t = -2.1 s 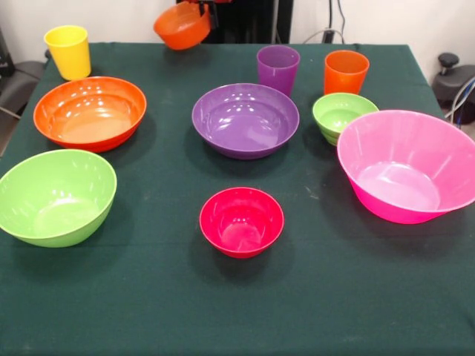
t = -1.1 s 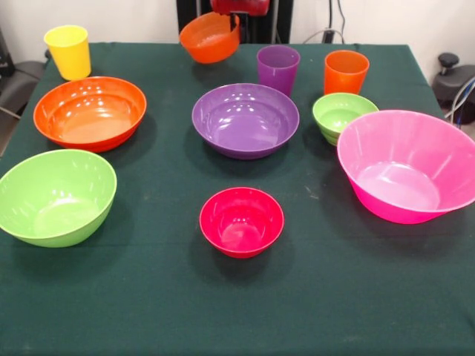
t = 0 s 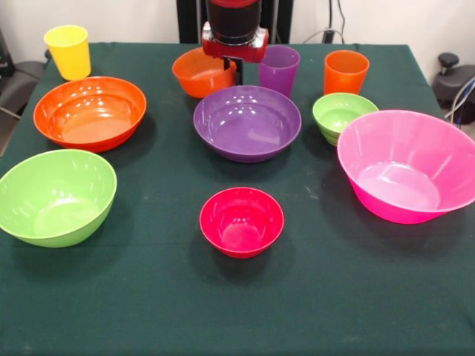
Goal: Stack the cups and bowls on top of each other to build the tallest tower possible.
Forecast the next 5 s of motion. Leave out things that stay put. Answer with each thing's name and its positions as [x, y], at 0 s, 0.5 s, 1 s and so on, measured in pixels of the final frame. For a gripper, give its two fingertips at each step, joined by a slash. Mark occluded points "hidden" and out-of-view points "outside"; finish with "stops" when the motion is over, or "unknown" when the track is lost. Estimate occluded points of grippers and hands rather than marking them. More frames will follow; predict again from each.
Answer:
small orange bowl: [205, 72] [213, 83] [226, 85] [221, 74] [220, 49] [221, 42] [220, 41] [218, 48] [230, 76] [260, 109] [284, 133]
shallow purple bowl: [247, 124] [261, 140] [269, 147] stops
robot gripper: [228, 82]/[239, 84] [237, 93]/[249, 95] [249, 95]/[261, 97] [248, 82]/[261, 84] [249, 55]/[262, 57] [250, 49]/[263, 50] [250, 49]/[263, 51] [250, 56]/[263, 58] [263, 83]/[278, 86] [293, 117]/[308, 120] [318, 139]/[333, 142]

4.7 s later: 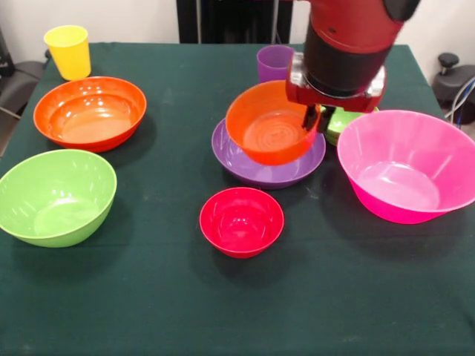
small orange bowl: [272, 122] [291, 140] [293, 151] [285, 150] [269, 135] [244, 161] [227, 185] [222, 196] [222, 207] [229, 216] [232, 212]
robot gripper: [306, 130]/[321, 133] [326, 146]/[341, 149] [329, 158]/[345, 161] [321, 157]/[338, 160] [307, 144]/[324, 147] [284, 171]/[300, 174] [265, 196]/[281, 200] [259, 207]/[275, 211] [259, 218]/[274, 223] [266, 227]/[281, 230] [270, 222]/[286, 226]

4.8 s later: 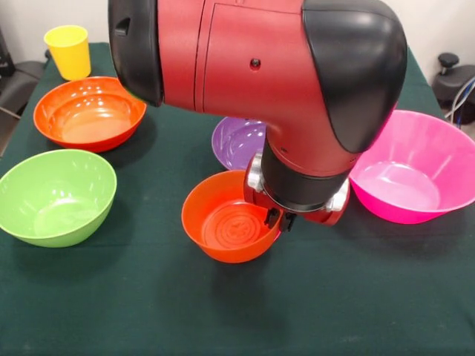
small orange bowl: [232, 217] [232, 205] [231, 190] [232, 174] [238, 145] [233, 139] [223, 142] [218, 160] [218, 166] [221, 171] [226, 178]
robot gripper: [269, 227]/[285, 231] [272, 215]/[289, 220] [272, 202]/[290, 207] [273, 187]/[290, 192] [278, 156]/[295, 160] [271, 149]/[287, 153] [259, 153]/[276, 157] [254, 171]/[271, 175] [254, 177]/[271, 181] [257, 181]/[272, 185] [259, 189]/[274, 194]

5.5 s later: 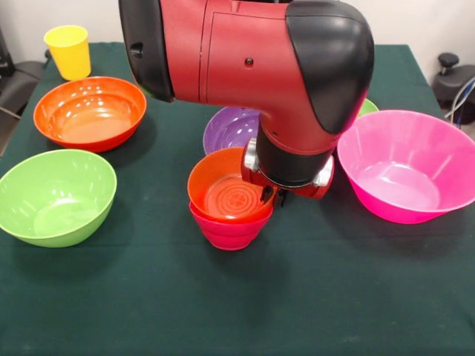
small orange bowl: [232, 187] [242, 194] [252, 197] [254, 199] [227, 189] [213, 184] [214, 181] [213, 183] [213, 188] [215, 196] [218, 202]
small red bowl: [231, 211] [238, 209] [246, 209] [246, 212] [225, 228] stops
robot gripper: [264, 202]/[279, 206] [271, 213]/[287, 218] [280, 218]/[296, 223] [284, 215]/[301, 220] [263, 199]/[281, 202] [251, 194]/[268, 199] [251, 194]/[268, 199] [250, 196]/[267, 200] [249, 199]/[266, 202] [250, 206]/[265, 211] [253, 211]/[267, 215]

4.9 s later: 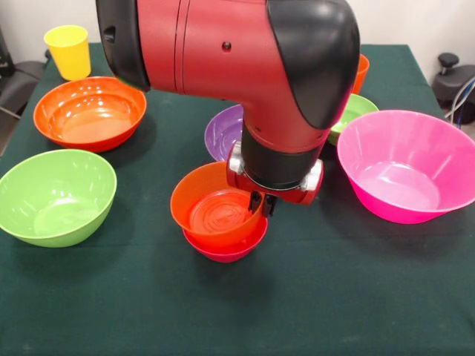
small orange bowl: [217, 204] [221, 196] [221, 194] [220, 197] [220, 209] [220, 215] stops
robot gripper: [252, 213]/[266, 217] [255, 203]/[270, 207] [255, 203]/[270, 207] [254, 206]/[270, 210] [249, 214]/[272, 219] [242, 222]/[276, 229] [236, 224]/[279, 234] [237, 187]/[282, 198] [237, 160]/[285, 172] [226, 166]/[275, 178] [190, 137]/[231, 148]

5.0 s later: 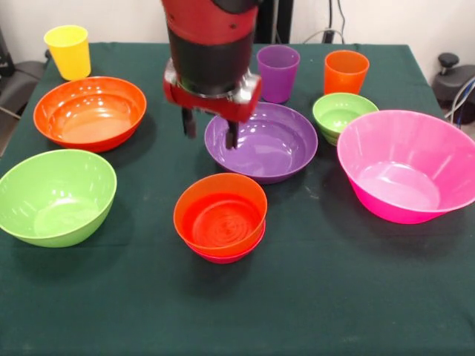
robot gripper: [190, 137]/[231, 148] [200, 75]/[237, 85] [203, 42]/[236, 49] [197, 22]/[228, 28] [188, 16]/[219, 23] [192, 16]/[222, 22] [204, 29]/[234, 33] [215, 44]/[245, 48] [219, 55]/[249, 58] stops

